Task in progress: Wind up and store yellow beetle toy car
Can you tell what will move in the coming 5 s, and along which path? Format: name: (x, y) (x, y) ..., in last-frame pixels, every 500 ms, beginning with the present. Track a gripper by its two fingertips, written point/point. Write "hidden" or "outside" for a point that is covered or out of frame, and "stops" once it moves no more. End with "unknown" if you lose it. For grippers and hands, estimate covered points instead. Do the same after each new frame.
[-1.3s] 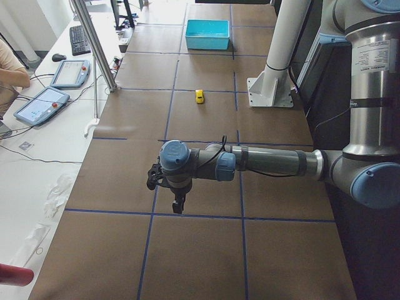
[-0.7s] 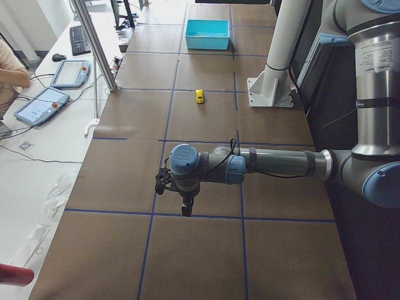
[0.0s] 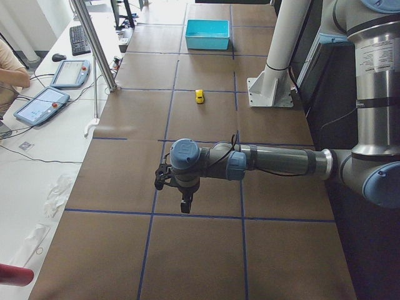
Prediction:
robot's left gripper: (188, 209)/(192, 187) (183, 199)/(189, 177) (180, 184)/(188, 164) (185, 152)/(197, 138) (190, 126)/(205, 118) (186, 109)/(203, 106) (183, 98)/(199, 98) (182, 91)/(197, 91) (191, 86)/(205, 87) (192, 89)/(205, 88) (193, 91)/(207, 90)

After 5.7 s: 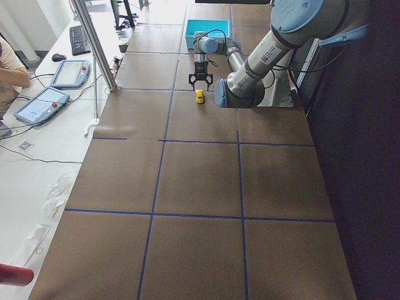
yellow beetle toy car: (199, 96) (199, 96) (199, 96) (199, 95) (199, 94) (199, 92) (201, 91) (202, 90) (204, 89) (205, 93) (205, 97)
robot's left gripper: (195, 91)/(207, 91) (193, 93)/(206, 93) (193, 94)/(205, 94) (195, 94)/(204, 94) (195, 94)/(203, 94) (196, 92)/(203, 92) (199, 86)/(206, 86) (201, 80)/(207, 81) (202, 86)/(208, 86) (201, 88)/(208, 89) (202, 93)/(208, 93)

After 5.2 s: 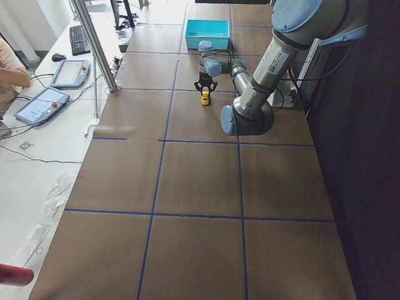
yellow beetle toy car: (205, 98) (206, 101) hidden hidden hidden (209, 53) stops
robot's left gripper: (202, 95)/(209, 95) (204, 99)/(210, 99) (202, 99)/(212, 99) (198, 98)/(212, 98) (192, 99)/(206, 100) (177, 113)/(194, 113) (166, 149)/(183, 142) (167, 194)/(179, 176) (182, 214)/(185, 189) (183, 222)/(185, 197) (182, 222)/(184, 197)
robot's right gripper: (203, 1)/outside (203, 1)/outside (203, 1)/outside (203, 1)/outside (203, 0)/outside outside outside outside (195, 2)/outside (195, 14)/(188, 9) (204, 37)/(193, 33)

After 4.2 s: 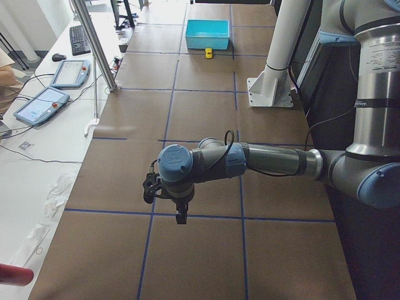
robot's left gripper: (184, 217)/(186, 192) (182, 222)/(185, 197) (181, 224)/(184, 199) (182, 226)/(185, 201) (183, 228)/(185, 203) stops
robot's right gripper: (193, 6)/outside (197, 23)/(189, 18) (209, 44)/(197, 41) (217, 52)/(204, 50) (216, 52)/(205, 51) stops

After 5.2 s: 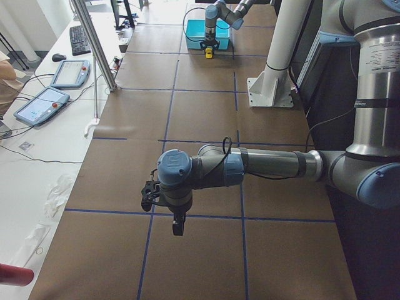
yellow beetle toy car: (209, 52) (206, 44) (203, 35) (202, 25) (203, 20) (207, 27) (211, 34) hidden hidden hidden hidden
robot's right gripper: (213, 55)/(206, 55) (212, 53)/(207, 53) (207, 42)/(201, 42) (206, 25)/(199, 25) (205, 21)/(199, 20) (208, 32)/(203, 31) (213, 40)/(208, 40) (214, 41)/(208, 41) (216, 39)/(205, 38) (211, 25)/(200, 23) (206, 11)/(197, 7)

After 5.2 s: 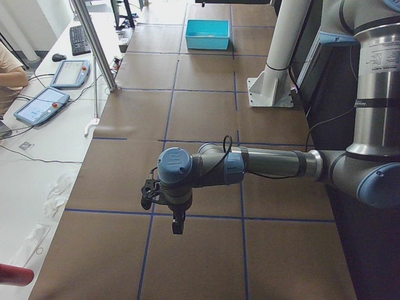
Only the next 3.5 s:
robot's right gripper: (203, 9)/(198, 4) (203, 4)/outside outside stops

